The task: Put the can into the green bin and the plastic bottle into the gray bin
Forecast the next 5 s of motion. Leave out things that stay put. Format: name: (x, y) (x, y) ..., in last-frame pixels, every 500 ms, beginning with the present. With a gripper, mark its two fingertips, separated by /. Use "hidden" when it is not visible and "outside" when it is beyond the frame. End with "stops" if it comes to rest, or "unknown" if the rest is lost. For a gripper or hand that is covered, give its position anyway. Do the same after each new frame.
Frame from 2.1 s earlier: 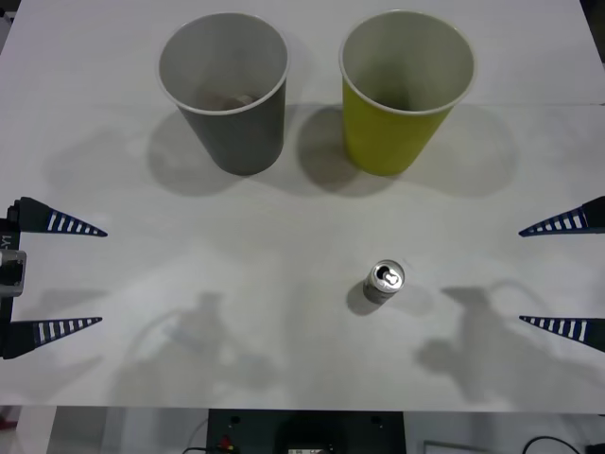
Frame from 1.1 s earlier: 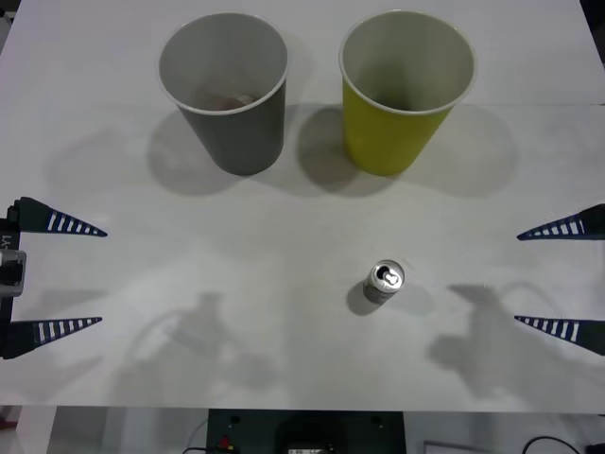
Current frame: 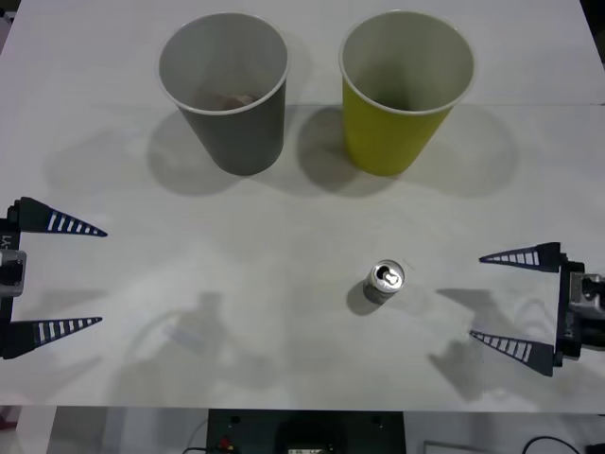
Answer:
black Pepsi can: (384, 282) (384, 282) (384, 282) (384, 282) (384, 282) (384, 282) (383, 287) (389, 286) (402, 277) (415, 263) (429, 250)
robot's right gripper: (475, 331)/(483, 263) (460, 335)/(468, 269) (429, 325)/(440, 264) (399, 320)/(414, 262) (373, 317)/(391, 261) (354, 315)/(373, 261) (359, 297)/(366, 278) (368, 285)/(370, 281) (384, 280)/(385, 276) (397, 267)/(399, 263) (411, 249)/(414, 246)

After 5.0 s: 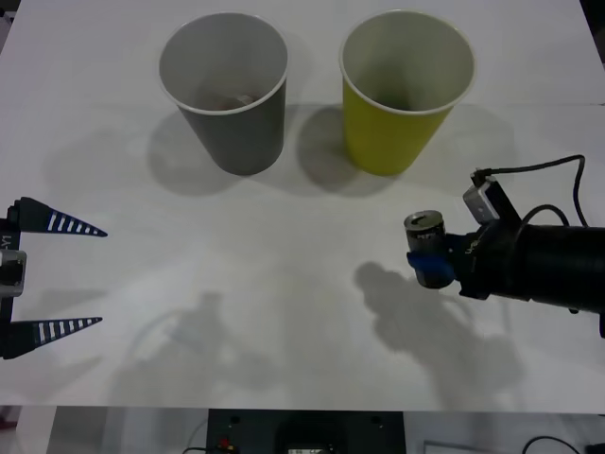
black Pepsi can: (429, 250) (461, 224) (488, 170) (467, 122) (447, 74) (430, 41) (408, 75) (389, 121) hidden hidden hidden
robot's right gripper: (411, 249)/(414, 246) (443, 227)/(446, 224) (469, 176)/(472, 173) (472, 110)/(476, 107) (439, 58)/(443, 56) (412, 46)/(416, 45) (402, 53)/(429, 36) (425, 41)/(464, 10) (454, 73)/(487, 29) (487, 151)/(504, 87) (514, 244)/(514, 169)

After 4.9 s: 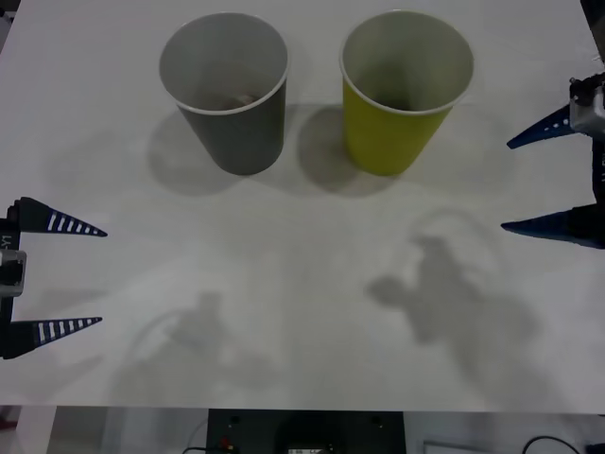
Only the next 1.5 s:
robot's right gripper: (508, 221)/(513, 147) (532, 291)/(522, 213) (540, 321)/(531, 243) (543, 319)/(536, 242)

